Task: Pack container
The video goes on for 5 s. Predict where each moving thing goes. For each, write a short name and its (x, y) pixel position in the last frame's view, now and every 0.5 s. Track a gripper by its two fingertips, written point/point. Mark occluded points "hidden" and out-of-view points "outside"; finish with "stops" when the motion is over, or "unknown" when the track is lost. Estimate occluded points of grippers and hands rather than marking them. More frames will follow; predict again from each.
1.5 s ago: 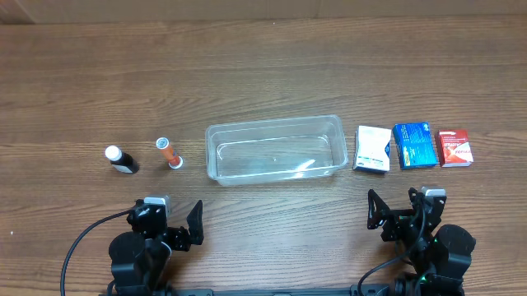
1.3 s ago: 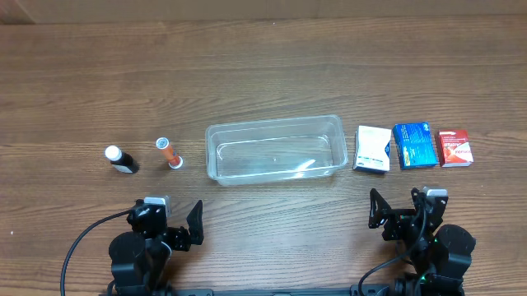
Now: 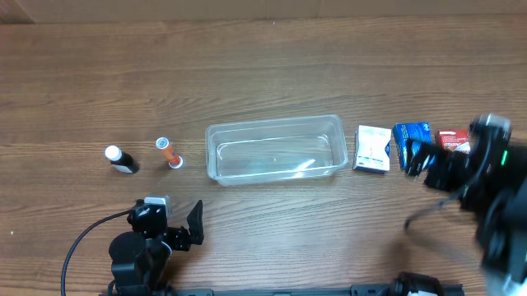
white medicine box: (372, 149) (372, 149) (372, 149) (356, 146) (328, 141) (307, 140) (313, 153) stops
robot's right gripper: (410, 138)/(454, 149) (369, 118)/(406, 133) (360, 140)/(397, 153) (360, 148)/(388, 158) (376, 118)/(398, 126) (297, 148)/(320, 146) (304, 151)/(329, 149) (302, 150)/(337, 147) (373, 82)/(421, 96) (404, 113)/(446, 126) (396, 141)/(435, 149)

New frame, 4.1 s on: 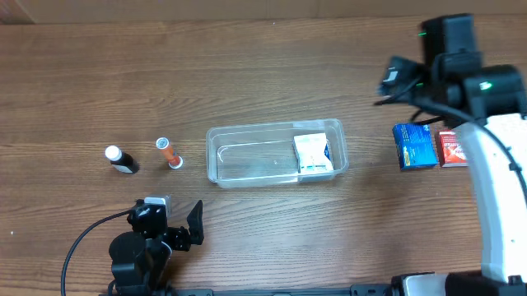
blue medicine box: (414, 146) (414, 146) (414, 146) (414, 146) (415, 148) (411, 152) (409, 145) (322, 138) (285, 151) (280, 157) (279, 160)
robot's right gripper: (399, 81)/(446, 98) (399, 122)/(439, 133) (395, 139)/(433, 146) (396, 140)/(430, 149) (398, 137)/(437, 143) (395, 147)/(433, 153) (394, 146)/(420, 155) (300, 140)/(329, 138) (269, 161)/(296, 159) (268, 159)/(304, 154) (363, 72)/(408, 88)

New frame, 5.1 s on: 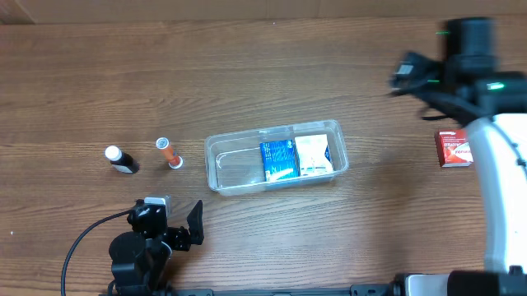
red medicine box: (454, 148) (454, 148) (454, 148) (455, 148) (428, 142) (355, 129) (284, 129) (246, 163) stops
robot's right gripper: (414, 76)/(455, 100) (450, 110)/(491, 126) (442, 139)/(481, 148) (435, 153)/(473, 160) (435, 142)/(456, 152) (375, 93)/(399, 98) (259, 140)/(282, 137) (236, 169)/(260, 165) (238, 161)/(266, 158) (406, 49)/(444, 74) (445, 66)/(478, 99)

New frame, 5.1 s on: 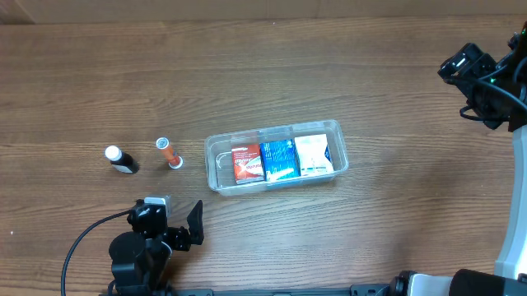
dark bottle with white cap: (122, 160) (122, 160) hidden (122, 160) (122, 160) (122, 160) (120, 157) (178, 126) (217, 148) (220, 155) (222, 149)
robot's left gripper: (160, 203)/(200, 205) (156, 192)/(196, 194) (126, 166)/(175, 160) (77, 180)/(115, 153) (93, 169)/(122, 149) (110, 162)/(134, 152) (108, 154)/(117, 151) (160, 119)/(172, 119) (224, 150)/(234, 151) (214, 150)/(224, 151) (219, 141)/(230, 143)

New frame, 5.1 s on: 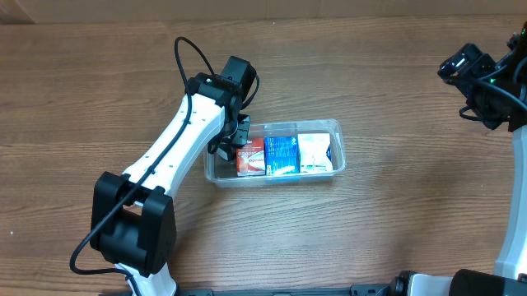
orange tube: hidden (169, 153) (169, 153) (169, 153) (169, 153) (157, 136) (191, 137) (226, 144) (220, 156) (217, 160) (217, 160)
robot's left gripper: (215, 141)/(236, 143) (199, 121)/(234, 124) (127, 141)/(165, 134) (144, 155)/(174, 151) (152, 148)/(168, 146) (146, 136)/(155, 135) (191, 123)/(202, 124) (215, 136)/(225, 138) (208, 147)/(217, 149) (211, 153)/(220, 155) (203, 157)/(225, 161)

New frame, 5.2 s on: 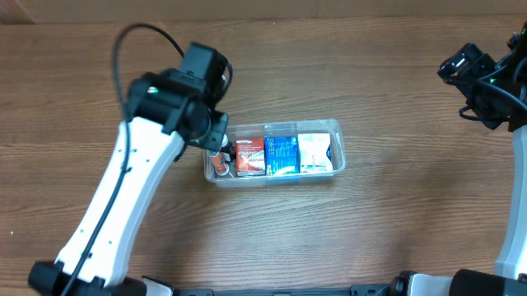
robot's left gripper: (190, 136)/(216, 141) (35, 182)/(103, 159) (58, 205)/(120, 179) (102, 175)/(155, 163) (138, 203)/(180, 195) (145, 208)/(185, 200) stops
robot's right gripper: (444, 66)/(477, 99) (444, 66)/(477, 99) (444, 66)/(477, 99) (444, 66)/(477, 99) (444, 66)/(477, 99) (444, 66)/(477, 99) (444, 66)/(477, 99) (448, 62)/(491, 90) (417, 158)/(463, 171) (400, 178)/(442, 188) (396, 180)/(437, 190)

